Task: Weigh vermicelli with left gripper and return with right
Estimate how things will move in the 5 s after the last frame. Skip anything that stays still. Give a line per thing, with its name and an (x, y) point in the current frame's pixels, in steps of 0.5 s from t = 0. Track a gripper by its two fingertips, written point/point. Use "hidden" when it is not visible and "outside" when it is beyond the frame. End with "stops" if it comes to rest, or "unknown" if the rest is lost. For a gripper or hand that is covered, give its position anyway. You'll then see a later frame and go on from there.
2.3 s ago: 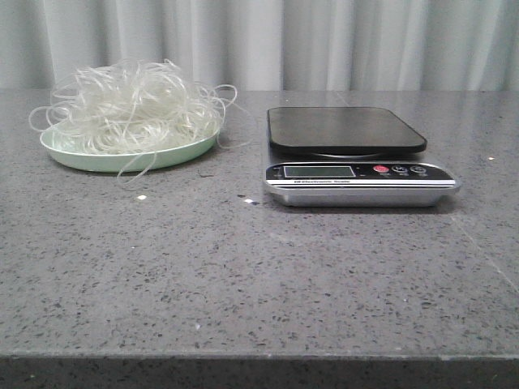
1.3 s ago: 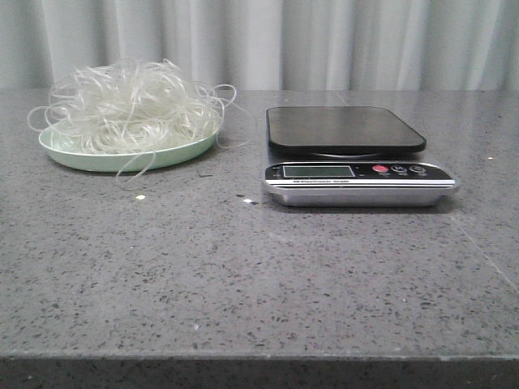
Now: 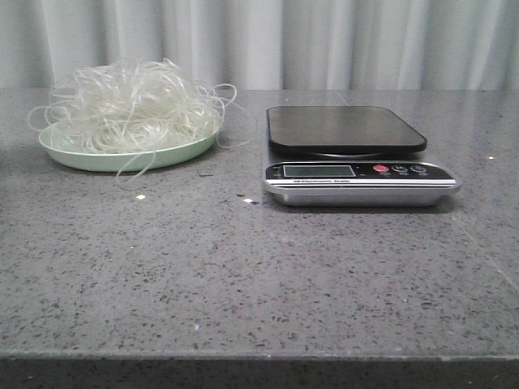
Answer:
white vermicelli bundle: (136, 110) (137, 111) (138, 112) (139, 112) (136, 80) (199, 24) (304, 45) (333, 85) (334, 92) (329, 89) (328, 88)
left black gripper: outside outside (141, 122)/(104, 115) (136, 120)/(112, 116) (130, 60)/(116, 58) outside outside (334, 76)/(318, 74) (339, 83)/(300, 76) (297, 9)/(251, 6) outside

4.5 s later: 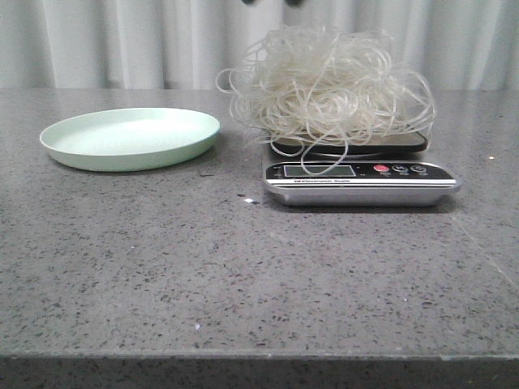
white vermicelli bundle: (328, 88) (328, 88) (328, 88) (328, 88) (328, 88) (328, 88) (328, 88) (327, 93) (327, 95) (327, 83) (275, 3)
right black gripper: outside outside outside outside outside outside outside outside (333, 80)/(377, 78) (341, 49)/(375, 45) outside

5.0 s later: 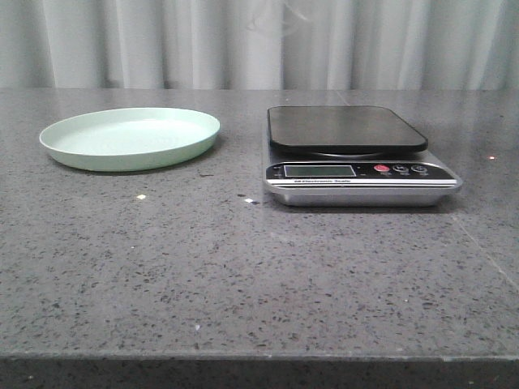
white vermicelli bundle: (276, 2) (183, 66) (140, 104) (138, 110) stops
right black gripper: outside (141, 51)/(174, 47) (139, 71)/(171, 67) (130, 83)/(175, 79) outside outside outside outside outside outside outside

